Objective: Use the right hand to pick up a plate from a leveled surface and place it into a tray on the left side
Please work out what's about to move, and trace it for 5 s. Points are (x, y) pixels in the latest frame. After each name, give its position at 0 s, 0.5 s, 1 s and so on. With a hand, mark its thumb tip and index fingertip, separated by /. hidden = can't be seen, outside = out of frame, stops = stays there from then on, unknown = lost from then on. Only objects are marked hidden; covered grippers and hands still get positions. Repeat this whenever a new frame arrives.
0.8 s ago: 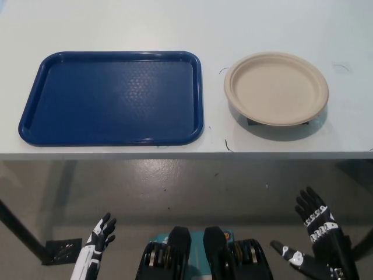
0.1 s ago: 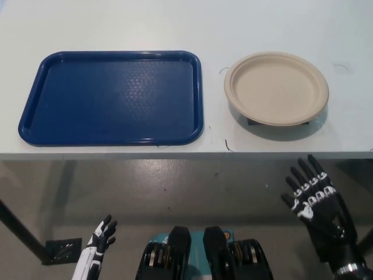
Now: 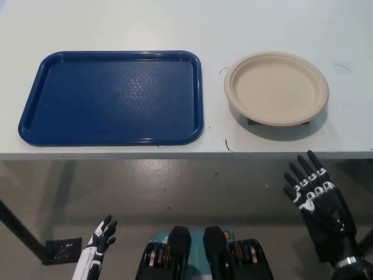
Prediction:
beige paper plate: (277, 89) (277, 89) (277, 89) (277, 89) (277, 89) (277, 86) (268, 78) (252, 71) (223, 66) (156, 58) (99, 72)
left hand: (103, 236)/(110, 215) (105, 237)/(111, 215) (108, 236)/(112, 211) (111, 237)/(113, 210) (111, 237)/(113, 210) (112, 238)/(114, 210) (113, 238)/(115, 210) (116, 237)/(116, 209) (119, 237)/(118, 208) (121, 236)/(119, 206) (128, 234)/(121, 204)
right hand: (285, 188)/(309, 152) (295, 165)/(302, 146) (300, 150)/(293, 136) (301, 141)/(291, 131) (297, 132)/(288, 126) (288, 110)/(283, 114) (280, 94)/(280, 102) (277, 91)/(281, 95) (265, 84)/(273, 83) (207, 61)/(215, 59) (143, 67)/(153, 68)

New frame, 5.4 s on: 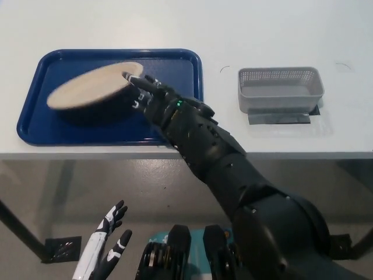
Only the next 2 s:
left hand: (129, 231)/(122, 201) (133, 230)/(127, 202) (134, 232)/(128, 203) (129, 232)/(128, 206) (128, 230)/(130, 206)
right hand: (124, 74)/(139, 75) (126, 29)/(154, 26) (176, 0)/(205, 0) (246, 65)/(286, 32) (290, 199)/(335, 149)

